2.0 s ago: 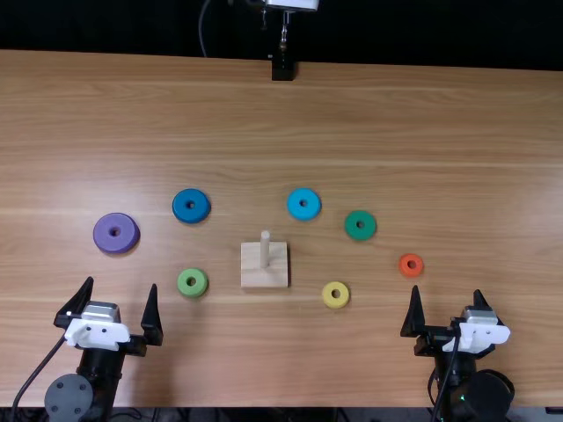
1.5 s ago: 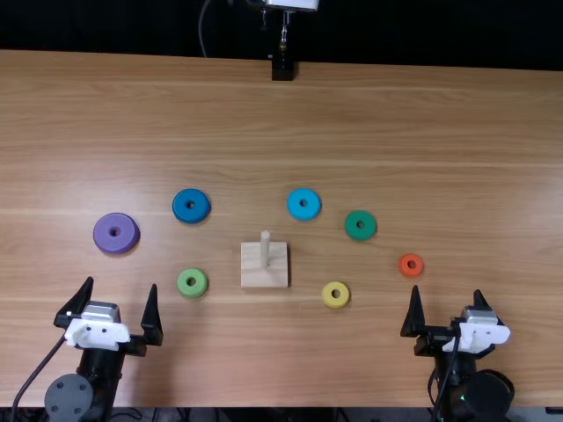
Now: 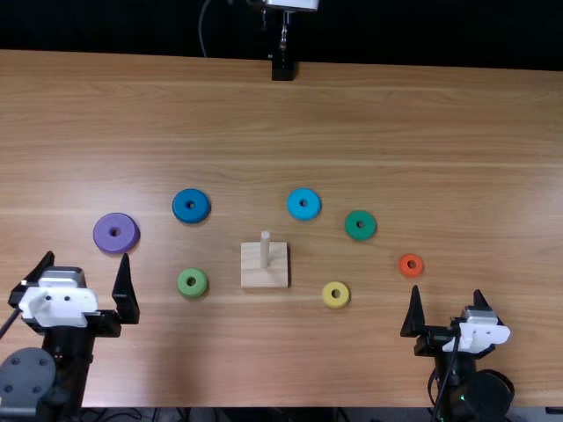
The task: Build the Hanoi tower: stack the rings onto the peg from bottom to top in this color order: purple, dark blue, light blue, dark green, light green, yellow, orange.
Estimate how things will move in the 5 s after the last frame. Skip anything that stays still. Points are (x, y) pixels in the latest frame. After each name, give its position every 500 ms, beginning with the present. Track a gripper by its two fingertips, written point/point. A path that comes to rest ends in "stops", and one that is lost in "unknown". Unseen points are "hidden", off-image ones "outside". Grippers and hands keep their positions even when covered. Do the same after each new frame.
robot's left gripper: (56, 252)/(126, 253) (49, 234)/(118, 231) (76, 240)/(133, 235) (80, 237)/(135, 232) (81, 238)/(135, 237) (84, 232)/(137, 233) (85, 222)/(137, 223) (87, 227)/(139, 228) (88, 229)/(139, 230) (91, 227)/(135, 230) (92, 219)/(140, 226)

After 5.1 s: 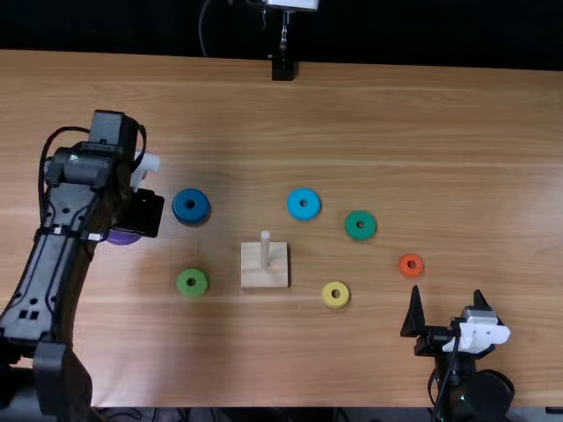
purple ring: (122, 222) (164, 224) (206, 225) (238, 227) (257, 230) (263, 233) (265, 235) (265, 243) (265, 252) (264, 262) (264, 263)
robot's left gripper: (100, 213)/(148, 222) (142, 205)/(193, 217) (184, 209)/(235, 224) (216, 214)/(265, 231) (233, 213)/(282, 230) (240, 217)/(288, 235) (244, 221)/(291, 239) (244, 216)/(297, 236) (240, 185)/(297, 201) (166, 158)/(225, 164) (159, 167)/(211, 178)

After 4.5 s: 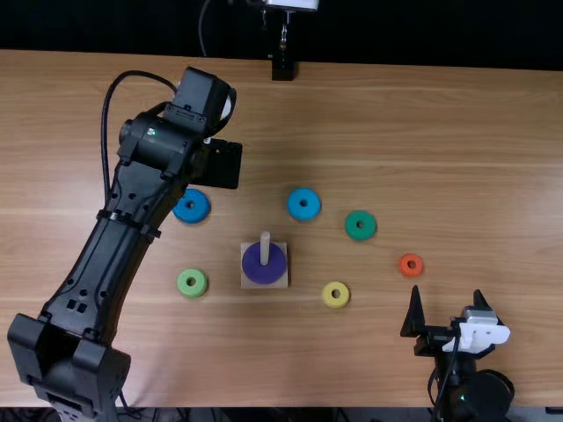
dark blue ring: (191, 206) (191, 206) (191, 206) (191, 206) (191, 206) (187, 210) (183, 208) (188, 211) hidden (258, 228) (260, 229)
robot's left gripper: (164, 158)/(223, 165) (160, 167)/(211, 178) (163, 186)/(212, 197) (162, 196)/(210, 207) (163, 198)/(211, 210) (167, 203)/(203, 212) (159, 204)/(197, 213) (167, 201)/(210, 209) (196, 215)/(241, 225) (226, 218)/(272, 228) (235, 221)/(280, 231)

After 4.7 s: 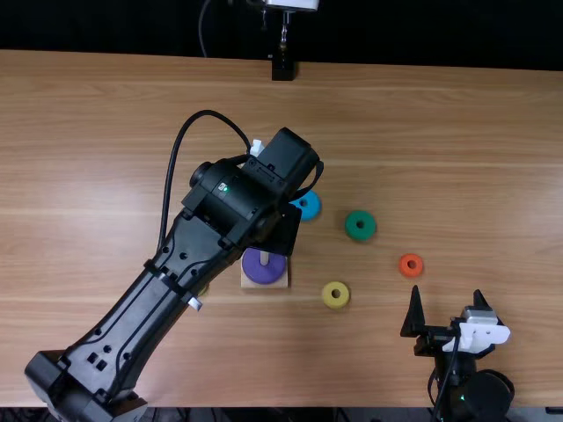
dark blue ring: (258, 228) (262, 229) (265, 232) (265, 234) (264, 250) (263, 259) stops
robot's left gripper: (234, 221)/(279, 231) (237, 222)/(281, 233) (244, 226)/(288, 237) (244, 227)/(287, 238) (243, 228)/(287, 239) (230, 228)/(285, 241) (190, 153)/(252, 151) (82, 239)/(139, 224) (87, 290)/(141, 282) (96, 283)/(152, 285) (96, 283)/(152, 285)

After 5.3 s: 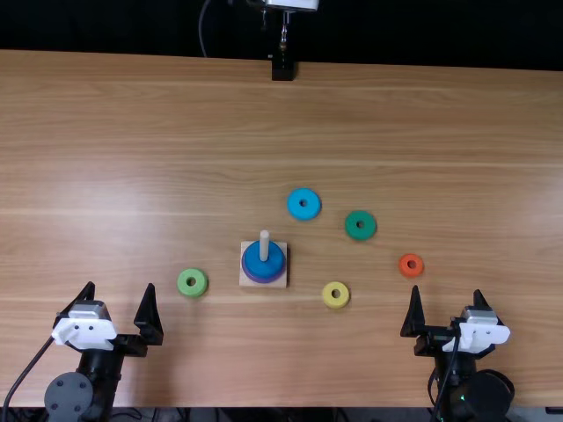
robot's right gripper: (416, 286)/(475, 289) (416, 286)/(475, 289) (416, 286)/(475, 289) (446, 265)/(516, 269) (373, 212)/(438, 196) (318, 200)/(371, 180) (284, 206)/(331, 185) (276, 199)/(321, 179) (275, 205)/(318, 186) (275, 209)/(318, 191) (275, 209)/(318, 191)

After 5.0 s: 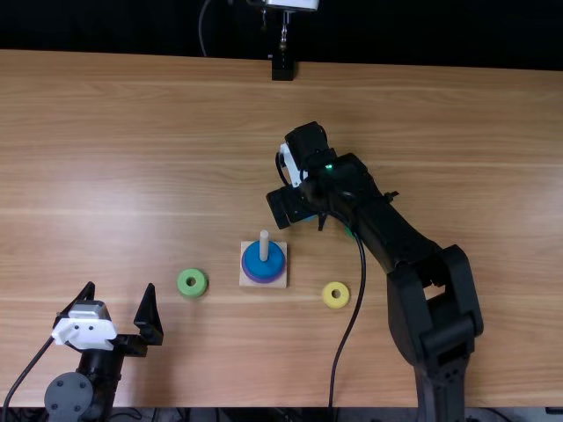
light blue ring: (304, 204) (304, 207) (305, 208) (310, 219) hidden hidden (278, 211) (262, 222) (262, 222) (261, 224) (261, 229)
robot's right gripper: (275, 209)/(318, 191) (285, 212)/(313, 200) (285, 212)/(313, 200) (293, 222)/(321, 209) (305, 219)/(337, 205) (275, 224)/(307, 203) (264, 228)/(297, 205) (249, 240)/(281, 215) (248, 240)/(280, 215) (247, 242)/(279, 217) (249, 248)/(279, 223)

